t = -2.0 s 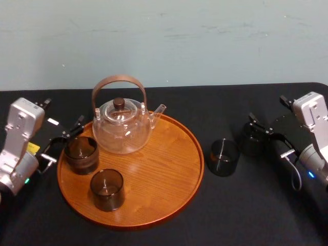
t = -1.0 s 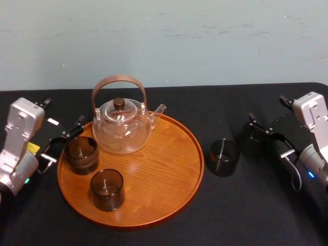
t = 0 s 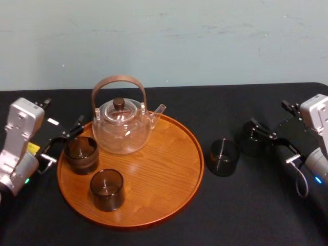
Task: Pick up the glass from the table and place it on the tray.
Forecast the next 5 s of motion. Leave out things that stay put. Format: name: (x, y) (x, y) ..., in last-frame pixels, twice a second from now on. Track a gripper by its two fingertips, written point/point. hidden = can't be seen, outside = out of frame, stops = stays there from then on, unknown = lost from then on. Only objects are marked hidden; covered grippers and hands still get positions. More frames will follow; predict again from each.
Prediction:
robot's right gripper: (254, 118)/(283, 102) (261, 124)/(291, 109) (262, 142)/(291, 126) (258, 158)/(285, 141) (246, 173)/(271, 155) (239, 177)/(263, 160) (231, 172)/(255, 156) (226, 165)/(249, 150) (222, 163)/(245, 147) (220, 158)/(243, 143) (217, 158)/(239, 143)

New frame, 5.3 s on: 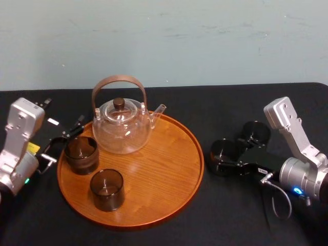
smoky glass cup: (223, 157) (223, 157) (223, 157) (223, 157) (220, 152) (215, 145) (203, 149) (185, 161) (171, 173) (166, 179) (165, 182)
robot's right gripper: (216, 157)/(238, 142) (213, 158)/(235, 143) (213, 157)/(234, 143) (214, 157)/(233, 143) (213, 153)/(232, 138) (209, 143)/(228, 126) (192, 150)/(210, 130) (173, 164)/(189, 141) (160, 180)/(175, 156) (155, 184)/(170, 160) (155, 185)/(170, 163)

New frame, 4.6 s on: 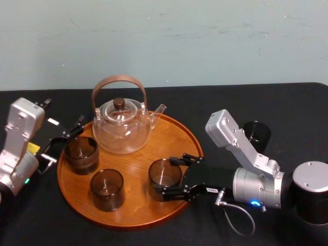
robot's right gripper: (155, 184)/(170, 161) (155, 185)/(169, 163) (155, 187)/(170, 164) (155, 188)/(171, 163) (155, 188)/(171, 163) (166, 188)/(182, 163) (195, 181)/(211, 156) (224, 164)/(244, 145) (244, 154)/(267, 140) (252, 147)/(276, 135) (261, 144)/(286, 134)

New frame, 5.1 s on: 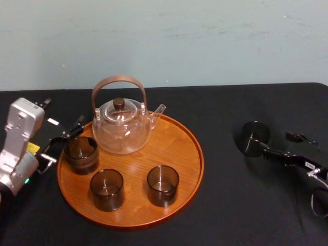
smoky glass cup: (254, 139) (254, 139) (254, 139) (254, 138) (253, 138) (253, 138) (244, 133) (236, 128) (227, 123) (206, 130) (185, 136)
robot's right gripper: (262, 144)/(287, 134) (255, 141)/(279, 132) (247, 137)/(271, 128) (242, 135)/(266, 126) (242, 136)/(266, 127) (242, 136)/(265, 128) (243, 136)/(265, 127) (238, 128)/(260, 118) (214, 124)/(234, 110) (184, 131)/(202, 115) (171, 138)/(188, 121)

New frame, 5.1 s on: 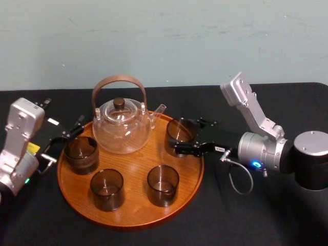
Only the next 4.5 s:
smoky glass cup: (181, 137) (180, 141) (180, 144) (178, 146) (176, 149) stops
robot's right gripper: (170, 139)/(187, 123) (167, 143)/(184, 127) (168, 146)/(185, 130) (168, 147)/(185, 131) (168, 147)/(186, 130) (181, 148)/(200, 130) (214, 144)/(234, 127) (240, 116)/(265, 105) (244, 110)/(271, 102) (243, 111)/(270, 103)

